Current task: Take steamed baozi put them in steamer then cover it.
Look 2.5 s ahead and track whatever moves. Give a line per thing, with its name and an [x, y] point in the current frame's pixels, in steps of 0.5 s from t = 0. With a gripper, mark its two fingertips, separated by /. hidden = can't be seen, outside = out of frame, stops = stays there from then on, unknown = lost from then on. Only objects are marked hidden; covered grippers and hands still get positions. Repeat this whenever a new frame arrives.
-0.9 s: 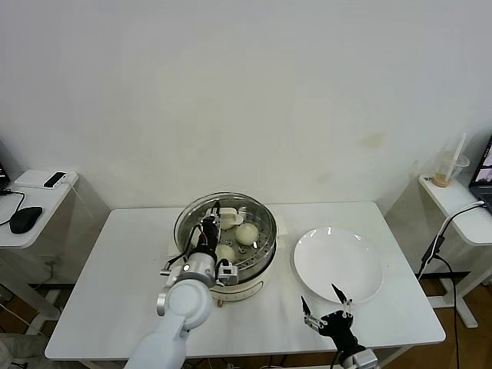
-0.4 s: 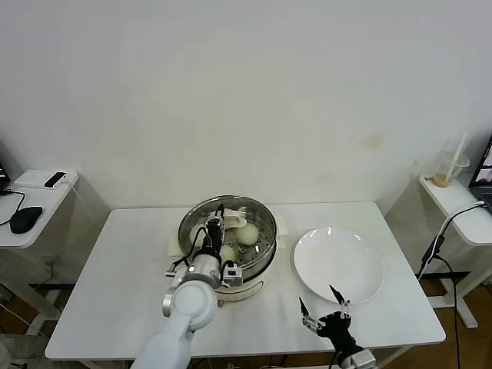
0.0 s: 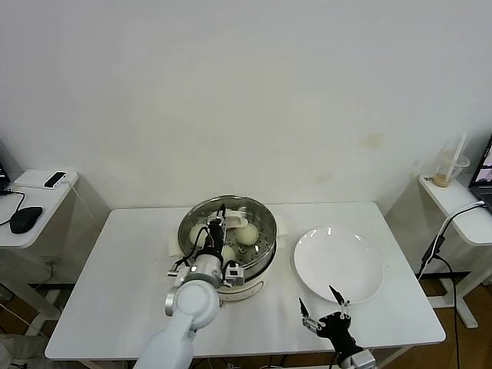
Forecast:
robot's left gripper: [224, 204]/[224, 206] [222, 206]/[223, 208] [218, 203]/[221, 218] [203, 211]/[219, 234] [153, 246]/[192, 259] [117, 286]/[159, 287]
robot's right gripper: [330, 287]/[300, 298] [328, 288]/[299, 299] [327, 289]/[298, 300] [325, 291]/[297, 303] [328, 292]/[300, 305] [334, 295]/[305, 308]

